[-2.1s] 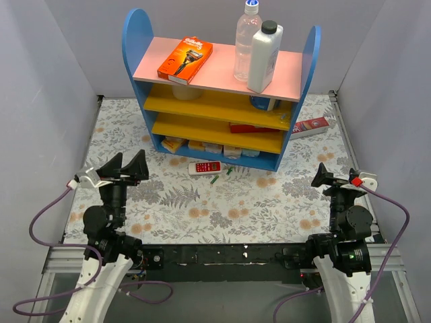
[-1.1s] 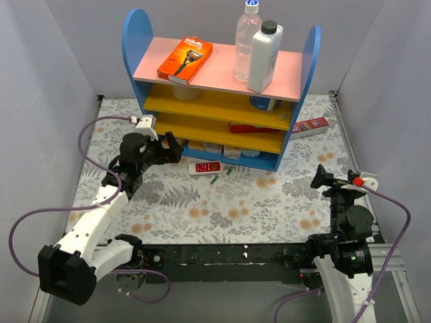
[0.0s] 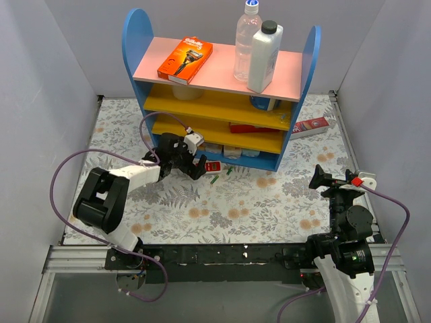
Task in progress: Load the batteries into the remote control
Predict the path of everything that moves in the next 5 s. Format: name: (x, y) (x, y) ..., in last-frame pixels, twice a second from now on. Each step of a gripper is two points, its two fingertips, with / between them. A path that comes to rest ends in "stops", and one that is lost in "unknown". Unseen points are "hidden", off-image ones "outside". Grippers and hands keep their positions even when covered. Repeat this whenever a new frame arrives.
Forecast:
red and white remote control: (205, 168) (205, 168) (204, 168) (195, 170) (185, 170) (185, 168) (183, 170) (185, 174) (193, 173) (202, 181) (208, 183)
robot's left gripper: (191, 158)/(206, 171) (192, 161)/(206, 173) (191, 163)/(203, 173) (178, 170)/(191, 178) (165, 180)/(185, 185) (170, 171)/(190, 177) (176, 169)/(188, 173) (179, 173)/(191, 174) (189, 173)/(199, 173) (203, 181)/(207, 182) (209, 181)/(210, 184)
robot's right gripper: (319, 164)/(346, 169) (319, 164)/(346, 169) (318, 164)/(346, 169) (318, 164)/(345, 169) (317, 164)/(345, 168) (317, 164)/(345, 168) (317, 164)/(345, 168) (296, 170)/(321, 165) (260, 191)/(271, 176) (240, 206)/(243, 190) (216, 211)/(217, 194)

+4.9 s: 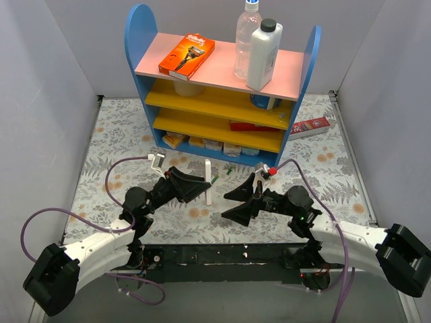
red and white remote control: (208, 182) (209, 184) (211, 186) (212, 186) (213, 185) (218, 185) (216, 197) (215, 199) (214, 199) (212, 200) (210, 203)
robot's left gripper: (209, 179)/(210, 183) (211, 181)/(211, 185) (212, 183)/(213, 187) (213, 182)/(214, 186) (208, 180)/(212, 188) (195, 170)/(210, 171) (199, 183)/(215, 183) (203, 191)/(213, 191) (205, 199)/(211, 198) (203, 196)/(206, 194) (203, 199)/(205, 198)
robot's right gripper: (222, 212)/(224, 196) (210, 209)/(211, 191) (207, 206)/(209, 189) (206, 205)/(207, 193) (208, 205)/(212, 193) (217, 200)/(225, 187) (221, 212)/(226, 196) (221, 215)/(224, 198) stops

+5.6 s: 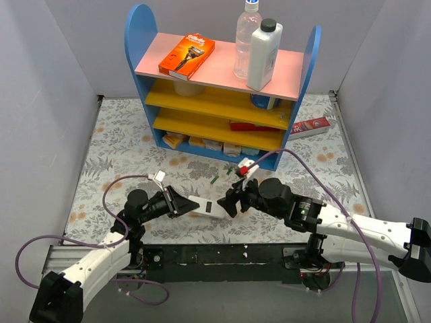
red and white remote control: (206, 207) (204, 196) (205, 195) (205, 194) (205, 194) (207, 195) (206, 198) (203, 195) (200, 192) stops
white battery cover: (219, 211) (218, 197) (218, 195) (218, 195) (219, 195) (224, 196) (232, 199) (238, 202) (241, 205) stops
robot's left gripper: (197, 205)/(198, 204) (195, 195)/(196, 194) (195, 194)/(196, 193) (196, 194)/(197, 194) (197, 194)/(197, 193) (197, 193)/(197, 193) (197, 196)/(198, 195) (195, 195)/(196, 194) (190, 192)/(191, 191) stops
robot's right gripper: (217, 200)/(231, 186) (218, 207)/(231, 203) (218, 200)/(229, 197) (217, 196)/(225, 195) (217, 194)/(223, 193) (222, 193)/(225, 193) (231, 196)/(232, 196) (241, 198)/(241, 198) (239, 202)/(240, 202) (241, 205)/(242, 206) (242, 201)/(250, 204)

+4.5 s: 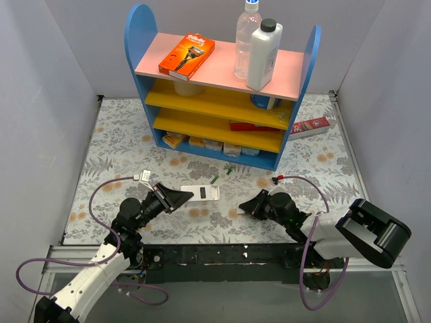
red and white remote control: (200, 193) (199, 194) (196, 194) (184, 186) (172, 181) (166, 178) (170, 180) (175, 182) (177, 185) (178, 186) (182, 187)
green battery: (214, 180) (214, 180) (214, 180) hidden hidden hidden hidden hidden hidden (231, 204) (232, 205)
robot's left gripper: (191, 193)/(192, 192) (191, 194)/(192, 194) (187, 194)/(189, 193) (174, 187)/(176, 186) (158, 181)/(160, 180) (156, 180)/(159, 180) (156, 180)/(159, 180) (163, 183)/(166, 183) (169, 186)/(171, 186) (169, 187)/(171, 187) (174, 188)/(176, 188)
robot's right gripper: (241, 205)/(242, 205) (242, 202)/(249, 204) (247, 198)/(263, 197) (227, 184)/(239, 168) (215, 187)/(214, 169) (213, 187)/(211, 176) (213, 185)/(212, 182) (221, 193)/(221, 192) (225, 203)/(226, 201) (225, 204)/(226, 201) (229, 204)/(229, 204)

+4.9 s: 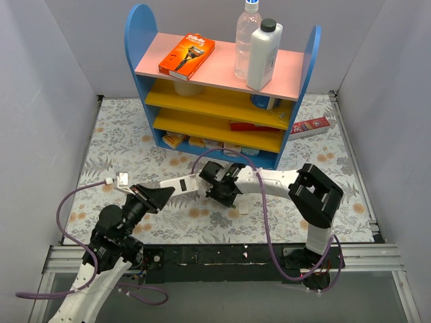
red and white remote control: (180, 186) (192, 190) (199, 182) stops
green battery: (232, 205) hidden (227, 183) (225, 178) (223, 174) (216, 174) (212, 176) (211, 175) (212, 176) hidden hidden
robot's left gripper: (171, 187)/(173, 187) (185, 193)/(186, 193) (190, 181)/(190, 182) stops
robot's right gripper: (227, 203)/(227, 203) (232, 186)/(232, 186) (227, 177)/(227, 177) (231, 168)/(231, 168) (224, 167)/(224, 167) (216, 168)/(216, 168) (213, 169)/(213, 169) stops

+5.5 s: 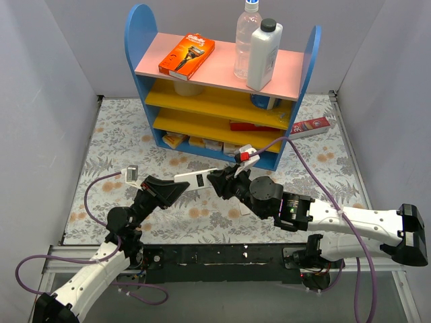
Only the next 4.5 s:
robot's right gripper: (208, 174)/(214, 171) (209, 174)/(217, 169) (209, 178)/(221, 169) (218, 183)/(227, 167) (218, 181)/(220, 169) (217, 183)/(217, 175) (216, 183)/(216, 176) (216, 181)/(216, 177) stops

